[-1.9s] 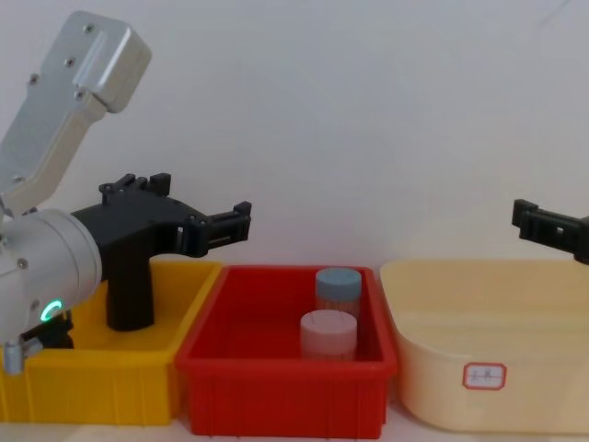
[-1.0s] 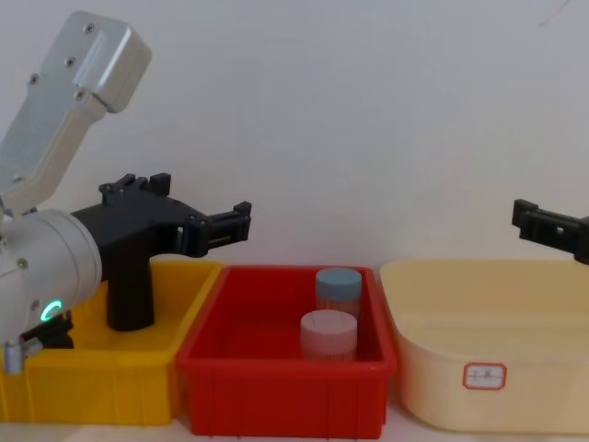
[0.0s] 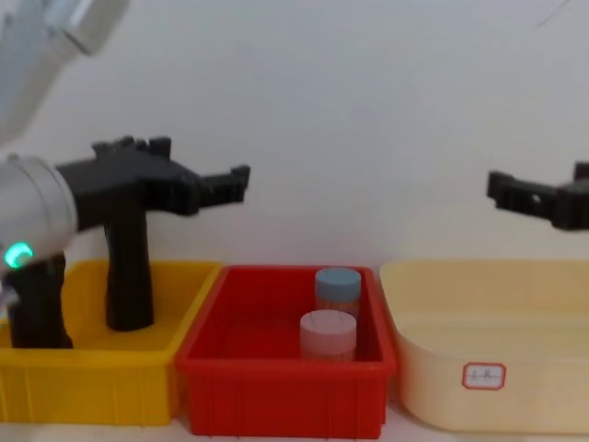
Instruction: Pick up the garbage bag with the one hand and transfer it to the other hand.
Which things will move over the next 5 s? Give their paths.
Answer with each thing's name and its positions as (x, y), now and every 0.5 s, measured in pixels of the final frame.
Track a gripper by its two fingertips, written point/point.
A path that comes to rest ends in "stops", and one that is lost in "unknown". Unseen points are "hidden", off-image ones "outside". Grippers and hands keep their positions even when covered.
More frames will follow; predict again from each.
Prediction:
robot's left gripper: (175, 143)/(250, 175) (74, 80)/(147, 111) outside outside outside outside/(14, 224) outside/(41, 239) (33, 237)/(90, 249) (48, 246)/(105, 260) (47, 251)/(104, 268) (46, 252)/(104, 271)
robot's right gripper: (489, 180)/(572, 168) (396, 113)/(480, 106) (324, 115)/(409, 111) (278, 149)/(361, 145) (255, 149)/(336, 146) (244, 146)/(325, 143) (244, 153)/(324, 150) (242, 156)/(319, 154) (239, 161)/(316, 159) (242, 165)/(317, 162) (253, 205)/(325, 196)

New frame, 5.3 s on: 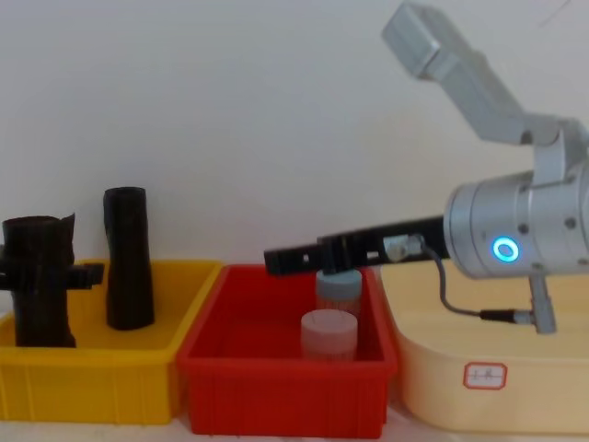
black garbage bag roll: (42, 302) (42, 302) (42, 302) (42, 302) (42, 302) (43, 302) (46, 302) (49, 302) (53, 285) (82, 208) (139, 116)
pink-lidded toothpick jar: (329, 355) (329, 355) (329, 355) (329, 355) (329, 355) (329, 355) (329, 355) (329, 355) (331, 337) (351, 271) (399, 191)
robot's left gripper: (46, 252)/(104, 271) (46, 252)/(104, 271) (46, 252)/(104, 271) (46, 252)/(104, 271) (46, 252)/(104, 271) (46, 252)/(104, 271) (53, 254)/(98, 269) (61, 257)/(89, 266) (63, 251)/(89, 260) (83, 165)/(109, 174) (141, 60)/(165, 67)
robot's right gripper: (263, 255)/(331, 238) (271, 297)/(334, 273) (280, 314)/(340, 288) (290, 332)/(348, 305) (287, 340)/(344, 312) (294, 338)/(333, 319) (295, 338)/(332, 320) (295, 338)/(332, 320) (296, 333)/(333, 314) (310, 259)/(348, 240) (357, 170)/(395, 148)

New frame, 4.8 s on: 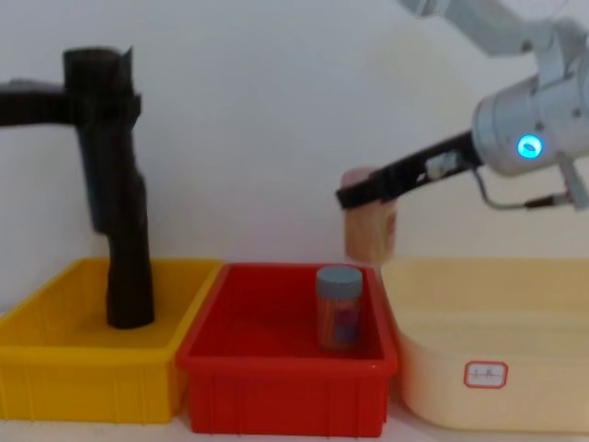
black garbage bag roll: (108, 141) (187, 79) (276, 64) (323, 84) (324, 96) (322, 106) (354, 128) (407, 140) (454, 149) (462, 151) (465, 153)
pink-lidded toothpick jar: (369, 216) (443, 153) (539, 149) hidden hidden hidden hidden hidden hidden hidden hidden
robot's left gripper: (112, 97)/(138, 105) (190, 25)/(214, 30) (281, 6)/(303, 8) (336, 26)/(356, 27) (335, 45)/(355, 48) (329, 55)/(350, 57) (356, 81)/(376, 79) (430, 97)/(451, 93) (464, 104)/(486, 101) (473, 106)/(495, 103) (475, 106)/(498, 104)
robot's right gripper: (334, 200)/(372, 180) (402, 139)/(441, 115) (495, 136)/(538, 108) outside outside (586, 261)/outside (576, 248)/outside (549, 223)/outside (538, 230)/outside (529, 250)/(585, 229) (520, 240)/(574, 215)

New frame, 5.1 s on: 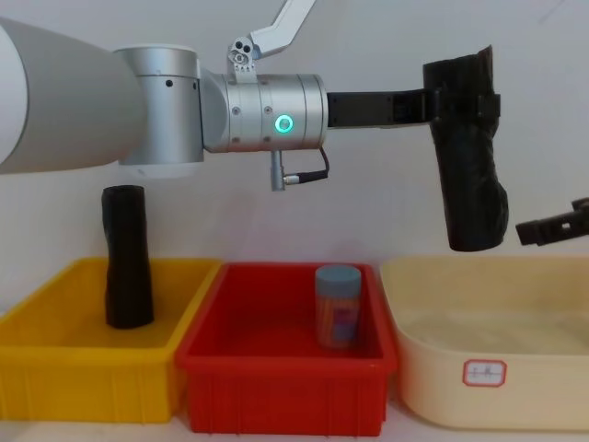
robot's right gripper: (516, 234)/(569, 209) (491, 204)/(542, 180) (473, 190)/(522, 168) (462, 186)/(509, 162) (452, 197)/(498, 172) (440, 195)/(485, 169) (423, 196)/(466, 169) (410, 204)/(452, 177) (410, 201)/(440, 183) (413, 199)/(435, 186) (412, 200)/(434, 186)

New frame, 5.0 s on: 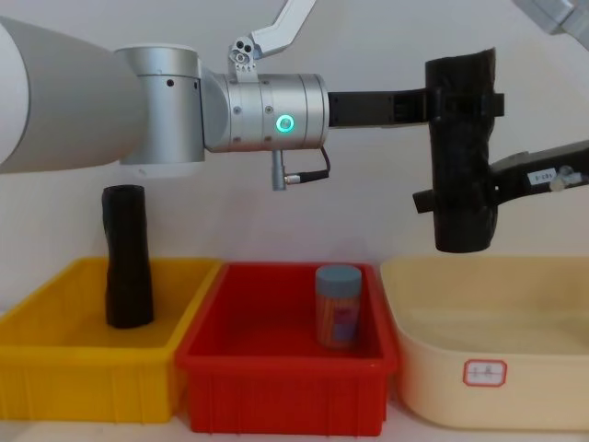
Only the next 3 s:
black garbage bag roll: (461, 153) (474, 151) (497, 153) (555, 171) (572, 230) (536, 333) (523, 340)
robot's left gripper: (475, 106)/(502, 104) (464, 108)/(514, 102) stops
robot's right gripper: (412, 200)/(434, 186) (414, 199)/(436, 186) (449, 195)/(473, 184) (517, 211)/(544, 203) (544, 222)/(578, 212) (546, 228)/outside (548, 229)/outside

